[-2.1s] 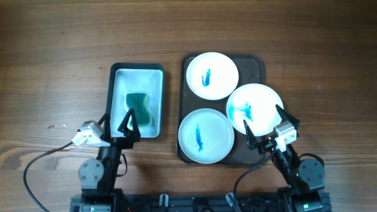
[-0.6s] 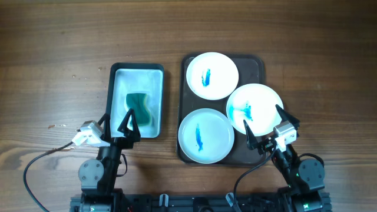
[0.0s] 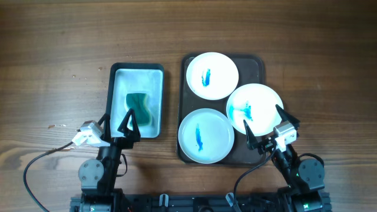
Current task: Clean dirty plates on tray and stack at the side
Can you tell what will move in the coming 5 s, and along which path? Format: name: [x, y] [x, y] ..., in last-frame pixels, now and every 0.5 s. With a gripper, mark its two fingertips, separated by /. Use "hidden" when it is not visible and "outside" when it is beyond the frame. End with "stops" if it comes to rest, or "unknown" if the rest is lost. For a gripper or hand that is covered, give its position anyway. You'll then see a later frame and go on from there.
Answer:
green sponge: [138, 109] [138, 109] [138, 109] [138, 109] [138, 109] [138, 109] [138, 110] [138, 111] [136, 113] [134, 109] [132, 104]
robot's left gripper: [108, 114]/[130, 110] [108, 114]/[130, 110] [111, 113]/[134, 111] [101, 115]/[127, 102] [119, 118]/[136, 108] [142, 116]/[142, 116] [128, 109]/[143, 103] [135, 104]/[135, 104] [126, 107]/[145, 101] [138, 117]/[138, 117] [131, 105]/[131, 105]
robot's right gripper: [245, 120]/[275, 106] [245, 120]/[275, 106] [242, 125]/[271, 106] [243, 104]/[272, 89] [238, 104]/[261, 97] [238, 107]/[256, 104] [237, 107]/[254, 105] [237, 108]/[254, 106] [237, 111]/[255, 109] [239, 123]/[249, 124] [234, 135]/[245, 136]

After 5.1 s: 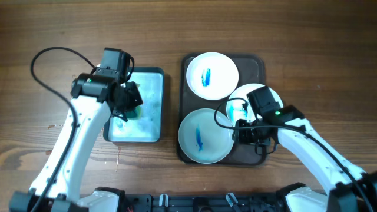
green sponge: [132, 102] [139, 101] [178, 106] [204, 112] [203, 114] [214, 119] [214, 118] [209, 113] [223, 120] [203, 108] [209, 100]
pale blue plate: [206, 135] [207, 135] [210, 130] [213, 126] [214, 125] [215, 124] [216, 121] [216, 117] stops
white plate with blue smear: [254, 110] [257, 105] [260, 102] [262, 99] [263, 98] [264, 96] [266, 95] [267, 94] [267, 94] [267, 94] [270, 92]
white plate with blue smear: [212, 76] [212, 76] [212, 75] [212, 75] [213, 73] [214, 71] [214, 69] [215, 65] [215, 65] [216, 62] [216, 59]
robot's left gripper: [129, 103]/[129, 103] [133, 103]/[133, 102] [165, 98]/[165, 98] [212, 115]/[212, 115] [196, 117]/[196, 117] [224, 122]/[224, 122] [197, 127]/[198, 127] [214, 114]/[214, 114] [220, 127]/[220, 127] [197, 111]/[197, 111] [214, 92]/[214, 92]
robot's right gripper: [233, 137]/[244, 139] [235, 131]/[236, 132] [239, 126]/[239, 126] [239, 126]/[239, 126] [238, 125]/[238, 125] [241, 125]/[241, 125] stops

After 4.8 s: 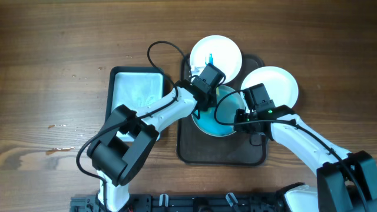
green sponge: [209, 98] [210, 103] [211, 107] [181, 114] [151, 120] [133, 124] stops
pale blue plate: [217, 111] [215, 120] [213, 128] [213, 125] [214, 122] [213, 120] [210, 118] [210, 114] [184, 85] [133, 81] [129, 69]
robot's left gripper: [205, 97]/[205, 97] [226, 98]/[226, 98] [210, 112]/[210, 112] [190, 110]/[190, 110] [136, 105]/[136, 105] [124, 115]/[131, 111] [113, 117]/[132, 107] [106, 128]/[134, 112] [79, 145]/[99, 118] [73, 153]/[90, 122] [73, 153]/[90, 122]
robot's right gripper: [241, 124]/[241, 124] [241, 125]/[242, 125] [239, 126]/[239, 126] [239, 127]/[239, 127] [238, 119]/[239, 119] [240, 117]/[240, 117] [235, 117]/[236, 117] [236, 120]/[236, 120] [209, 78]/[209, 78] [160, 70]/[160, 70] [150, 63]/[150, 63]

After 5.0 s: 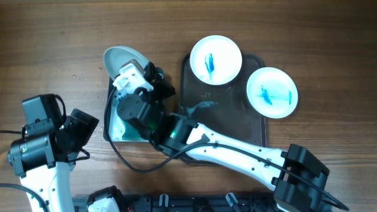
pale blue plate: [129, 69] [127, 61] [130, 60] [133, 60] [157, 58] [208, 66] [284, 70] [328, 84] [325, 101] stops
robot's right gripper: [150, 63]/[150, 63] [144, 58]/[144, 58] [145, 57]/[146, 57] [145, 56]/[145, 56] [161, 51]/[162, 51] [176, 63]/[177, 63] [309, 54]/[310, 55] [349, 113]/[349, 113] [321, 91]/[330, 102] [278, 66]/[296, 64] [279, 80]/[290, 78]

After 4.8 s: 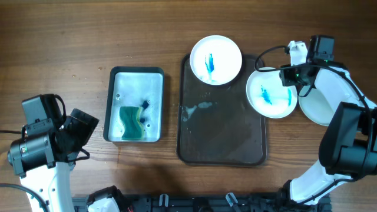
white plate with blue smear: [272, 92] [261, 83] [256, 90] [224, 107] [213, 113] [211, 112] [211, 111] [212, 109] [212, 107] [210, 102] [210, 100]
white plate with blue smear: [216, 59] [216, 59] [215, 60] [213, 60] [213, 60] [213, 60] [213, 59] [213, 58] [213, 57] [214, 52] [214, 49]
robot's left gripper: [73, 153]/[90, 122] [73, 153]/[90, 122] [73, 153]/[90, 122] [73, 153]/[90, 122] [73, 153]/[90, 122] [77, 149]/[93, 119] [84, 143]/[103, 117] [91, 136]/[112, 114] stops
robot's right gripper: [280, 76]/[292, 73] [282, 84]/[282, 84] [274, 94]/[274, 94] [242, 108]/[245, 108] [230, 93]/[239, 90] [232, 101]/[232, 101] [239, 112]/[240, 112] [231, 97]/[243, 94] [231, 96]/[234, 94] [234, 102]/[234, 102] [228, 109]/[235, 112]

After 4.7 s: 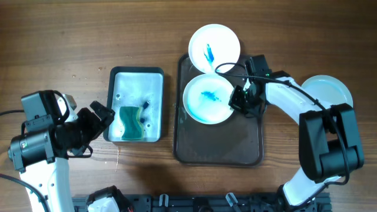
green sponge: [131, 123] [131, 123] [131, 123] [132, 122] [133, 121] [141, 114] [159, 94] [199, 95] [200, 101] [218, 98] [224, 96]
white plate with blue smear: [209, 99] [211, 101] [213, 103] [213, 104] [213, 104] [213, 104] [213, 105] [213, 105] [213, 105] [215, 105] [217, 103]
robot's left gripper: [92, 135]/[113, 113] [96, 131]/[117, 109] [126, 125]/[150, 115] [125, 125]/[132, 121] [123, 122]/[139, 115] [135, 129]/[135, 129] [136, 106]/[136, 106] [212, 93]/[212, 93] [195, 106]/[195, 106] [224, 99]/[224, 99] [223, 112]/[223, 112]
robot's right gripper: [231, 110]/[232, 111] [231, 102]/[239, 102] [237, 108]/[238, 109] stops

